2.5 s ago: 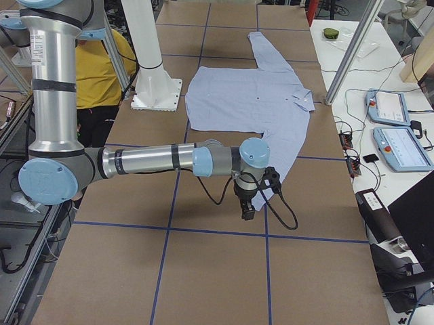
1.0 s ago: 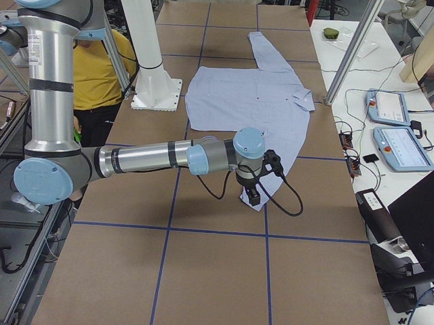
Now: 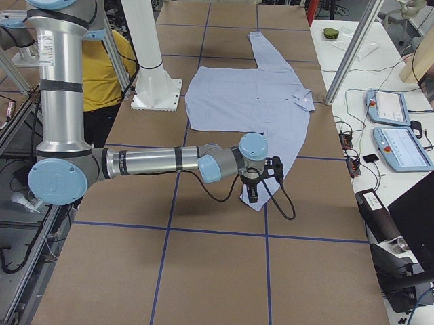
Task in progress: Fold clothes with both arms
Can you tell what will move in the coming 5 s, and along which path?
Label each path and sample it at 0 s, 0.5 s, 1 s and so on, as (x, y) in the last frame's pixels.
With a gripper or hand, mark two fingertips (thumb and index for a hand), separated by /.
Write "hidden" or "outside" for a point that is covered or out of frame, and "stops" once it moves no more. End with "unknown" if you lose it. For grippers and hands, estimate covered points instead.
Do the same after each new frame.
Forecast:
light blue long-sleeved shirt: (255, 107) (255, 107) (255, 107) (255, 107) (255, 107) (255, 106) (254, 104) (253, 101) (251, 99) stops
hand on the left: outside outside outside outside outside outside outside outside (98, 113)/(99, 119) (89, 117)/(87, 123) (79, 121)/(75, 127)
robot's right gripper: (248, 180)/(251, 200) (255, 187)/(251, 204) (253, 184)/(245, 200) (249, 190)/(240, 205) (245, 194)/(240, 203) (244, 190)/(243, 191) (254, 154)/(254, 154) (270, 106)/(270, 106) (276, 78)/(276, 79) (272, 66)/(272, 66) (271, 65)/(270, 67)

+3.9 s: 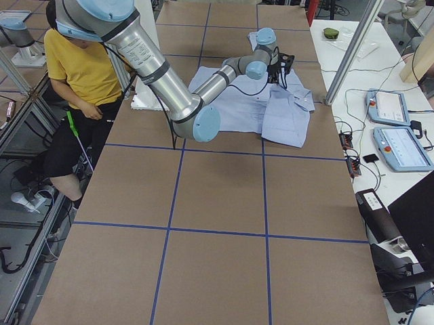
green-handled reacher stick: (79, 139) (78, 143) (77, 147) (77, 151) (78, 152) (79, 154) (80, 155) (81, 152) (82, 150) (83, 146) (81, 136)
hand on the left: (100, 112)/(101, 118) (91, 116)/(89, 122) (81, 120)/(78, 126) (73, 124)/(68, 130) (76, 125)/(71, 132) (80, 126)/(75, 133) (82, 127)/(77, 133) (83, 124)/(78, 131) (84, 122)/(78, 128) (82, 118)/(76, 124) (75, 109)/(70, 117)
hand on the right: outside outside outside (84, 112)/(87, 118) (86, 116)/(88, 123) (89, 121)/(89, 128) (90, 125)/(90, 132) (88, 125)/(88, 133) (87, 125)/(85, 133) (85, 124)/(84, 133) (83, 121)/(84, 131)
robot's left gripper: outside outside outside outside outside (251, 5)/(250, 9) (253, 26)/(253, 29) (252, 31)/(252, 35) (251, 33)/(251, 36) (250, 35)/(250, 36) (255, 35)/(255, 35)
robot's right gripper: (277, 83)/(277, 83) (272, 67)/(272, 67) (271, 65)/(271, 66) (269, 57)/(265, 66) (273, 52)/(267, 66) (277, 63)/(270, 77) (275, 72)/(268, 87) (275, 75)/(268, 90) (275, 76)/(268, 91) (276, 79)/(268, 94) (279, 84)/(271, 99)

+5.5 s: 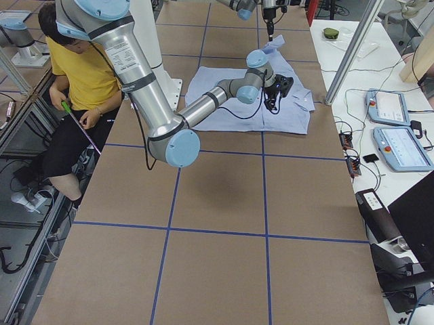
green-handled reacher stick: (80, 126) (83, 127) (86, 129) (87, 132) (85, 128) (84, 122) (83, 118) stops
hand on the left: (68, 102)/(63, 110) (71, 103)/(67, 111) (74, 106)/(70, 113) (77, 111)/(72, 119) (76, 109)/(70, 116) (73, 104)/(68, 111) (72, 101)/(67, 107) (72, 99)/(67, 106) stops
hand on the right: (81, 119)/(83, 128) (80, 121)/(81, 130) (80, 122)/(80, 131) (81, 124)/(81, 132) (79, 120)/(79, 128) (76, 114)/(77, 123) (74, 111)/(76, 119) (74, 110)/(75, 117) (75, 109)/(76, 117) (76, 110)/(78, 118) (77, 110)/(79, 118)
robot's left gripper: (270, 42)/(270, 42) (270, 66)/(270, 66) (270, 82)/(270, 82) (265, 91)/(265, 91) (262, 88)/(266, 88) (254, 72)/(258, 71) (251, 61)/(254, 61) stops
robot's right gripper: (284, 95)/(276, 110) (287, 110)/(280, 126) (286, 119)/(279, 135) (286, 123)/(279, 139) (282, 124)/(274, 140) (254, 116)/(245, 131) (224, 115)/(213, 128) (206, 118)/(195, 130) (198, 119)/(187, 130) (196, 120)/(185, 130) (196, 122)/(186, 131)

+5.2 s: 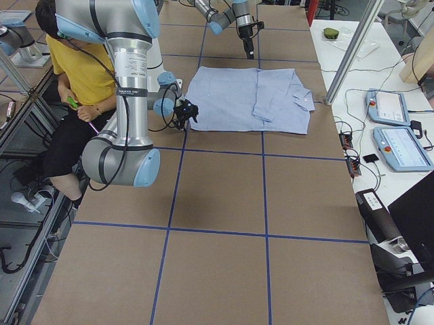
green-handled reacher stick: (85, 118) (86, 115) (86, 113) (81, 126) (74, 144) (70, 155) (71, 157) (73, 157) (74, 156) (75, 150) (76, 144)
hand on the left: (75, 100)/(70, 105) (75, 97)/(69, 103) (75, 95)/(69, 101) (73, 101)/(67, 107) (70, 109)/(64, 114) (69, 116)/(63, 121) (71, 120)/(66, 125) (72, 122)/(67, 127) (73, 123)/(68, 128) (70, 120)/(65, 126) (67, 117)/(62, 123)
hand on the right: (78, 110)/(80, 118) (76, 107)/(79, 115) (75, 105)/(78, 113) outside outside outside outside outside outside outside (69, 104)/(68, 112)
robot's left gripper: (250, 60)/(252, 60) (250, 60)/(252, 60) (249, 60)/(252, 60) (242, 57)/(245, 58) (219, 60)/(223, 63) (207, 65)/(211, 69) (203, 67)/(207, 71) (203, 67)/(206, 70) (203, 68)/(205, 70) (203, 69)/(203, 69) (201, 65)/(201, 65)
robot's right gripper: (196, 123)/(186, 131) (196, 124)/(188, 131) (195, 127)/(194, 127) (199, 123)/(198, 123) (199, 123)/(199, 123) (199, 123)/(199, 123) (200, 122)/(199, 122) (200, 122)/(199, 122) (200, 122)/(200, 122) (200, 121)/(199, 121) (200, 116)/(200, 116)

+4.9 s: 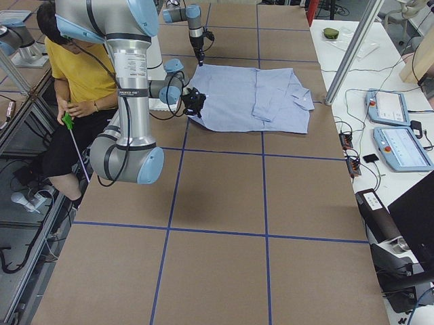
light blue long-sleeved shirt: (248, 100) (246, 97) (244, 95) (243, 93) (250, 94) (257, 96) (260, 96) (263, 95) (265, 96) stops
green-handled reacher stick: (75, 145) (77, 139) (79, 132) (80, 127) (82, 128) (84, 129) (84, 130) (85, 131) (85, 134) (84, 143) (82, 151)
hand on the left: (66, 117)/(62, 124) (69, 114)/(64, 120) (71, 111)/(66, 117) (73, 108)/(69, 114) (74, 113)/(71, 120) (76, 118)/(73, 125) (78, 124)/(75, 130) (78, 129)/(75, 135) (55, 139)/(50, 143) (58, 150)/(53, 155) (61, 162)/(56, 166)
hand on the right: (68, 105)/(68, 113) (70, 100)/(68, 108) (71, 96)/(69, 104) (72, 92)/(70, 100) (72, 94)/(71, 101) (72, 95)/(72, 103) (72, 96)/(73, 104) (72, 96)/(73, 104) (71, 100)/(71, 108) (68, 110)/(69, 118) (66, 121)/(67, 129)
robot's left gripper: (201, 66)/(201, 66) (200, 54)/(200, 54) (198, 44)/(199, 44) (212, 44)/(212, 44) (232, 43)/(232, 43) (242, 43)/(242, 43) (249, 42)/(249, 42) (262, 49)/(262, 49) (270, 56)/(270, 56) (277, 61)/(277, 61) (281, 62)/(281, 62)
robot's right gripper: (200, 117)/(200, 117) (194, 111)/(194, 111) (184, 102)/(184, 102) (197, 93)/(197, 94) (216, 89)/(216, 90) (232, 92)/(232, 92) (238, 87)/(238, 87) (259, 99)/(259, 99) (273, 109)/(273, 109) (280, 113)/(279, 113) (284, 119)/(283, 119)

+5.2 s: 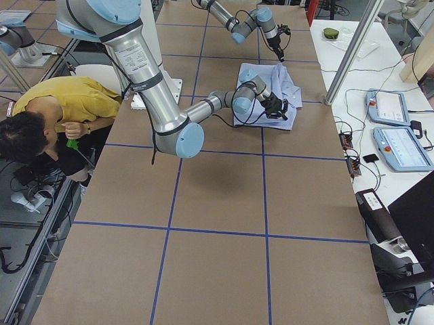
light blue long-sleeved shirt: (267, 96) (267, 96) (267, 96) (267, 96) (267, 96) (261, 97) (247, 101) (233, 104) (220, 107) (207, 109) (207, 109)
green-handled reacher stick: (82, 154) (82, 152) (81, 148) (81, 138) (82, 133) (84, 133) (83, 133) (82, 133) (81, 134) (81, 136) (79, 137)
hand on the left: (62, 167)/(58, 171) (67, 174)/(63, 178) (66, 181)/(60, 185) (69, 151)/(65, 157) (77, 125)/(75, 132) (80, 119)/(77, 126) (79, 119)/(76, 125) (78, 118)/(76, 125) (76, 118)/(73, 125) (73, 118)/(69, 124) (89, 102)/(83, 108)
hand on the right: (65, 125)/(66, 133) (64, 122)/(66, 130) (63, 116)/(66, 124) (63, 102)/(66, 109) (65, 96)/(68, 103) (68, 97)/(71, 104) (69, 96)/(72, 104) (71, 95)/(72, 103) (71, 96)/(72, 104) (71, 99)/(71, 107) (66, 98)/(67, 105)
robot's left gripper: (281, 61)/(282, 62) (286, 53)/(288, 55) (285, 49)/(288, 52) (282, 44)/(284, 46) (280, 41)/(282, 43) (280, 40)/(282, 42) (280, 40)/(282, 42) (276, 43)/(277, 44) (264, 47)/(266, 48) (241, 57)/(244, 58) (225, 70)/(228, 72)
robot's right gripper: (286, 119)/(286, 120) (302, 111)/(292, 118) (279, 105)/(266, 115) (251, 112)/(239, 121) (246, 116)/(234, 125) (244, 119)/(235, 125) (238, 118)/(238, 118) (206, 103)/(206, 103) (166, 93)/(165, 93) (188, 89)/(176, 94) (235, 80)/(219, 88)

